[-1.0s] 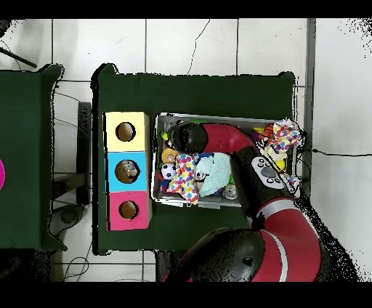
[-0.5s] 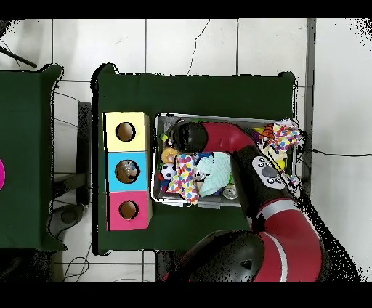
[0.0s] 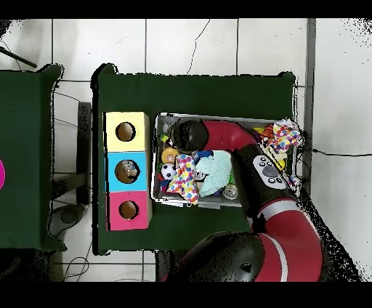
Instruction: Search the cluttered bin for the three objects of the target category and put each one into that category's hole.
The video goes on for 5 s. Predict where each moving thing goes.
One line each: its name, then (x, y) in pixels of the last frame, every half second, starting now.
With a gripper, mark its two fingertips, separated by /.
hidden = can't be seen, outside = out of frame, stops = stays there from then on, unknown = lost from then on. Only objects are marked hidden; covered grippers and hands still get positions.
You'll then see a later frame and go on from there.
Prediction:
gripper: (171, 138)/(176, 129) (173, 139)/(178, 130) (176, 133)/(181, 124) (176, 132)/(181, 123) (174, 132)/(179, 123) (173, 132)/(177, 123) (172, 132)/(177, 122) (169, 131)/(173, 121) stops

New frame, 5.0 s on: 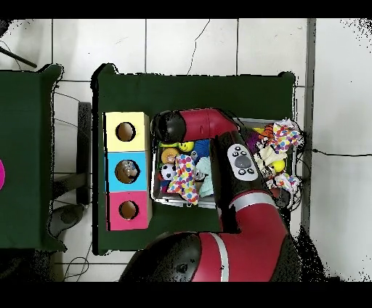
gripper: (167, 131)/(171, 121) (167, 130)/(171, 120) (167, 130)/(171, 120) (166, 130)/(171, 120) (165, 130)/(169, 120) (159, 126)/(159, 126) (159, 126)/(159, 126) (163, 123)/(163, 123) (166, 124)/(166, 124) stops

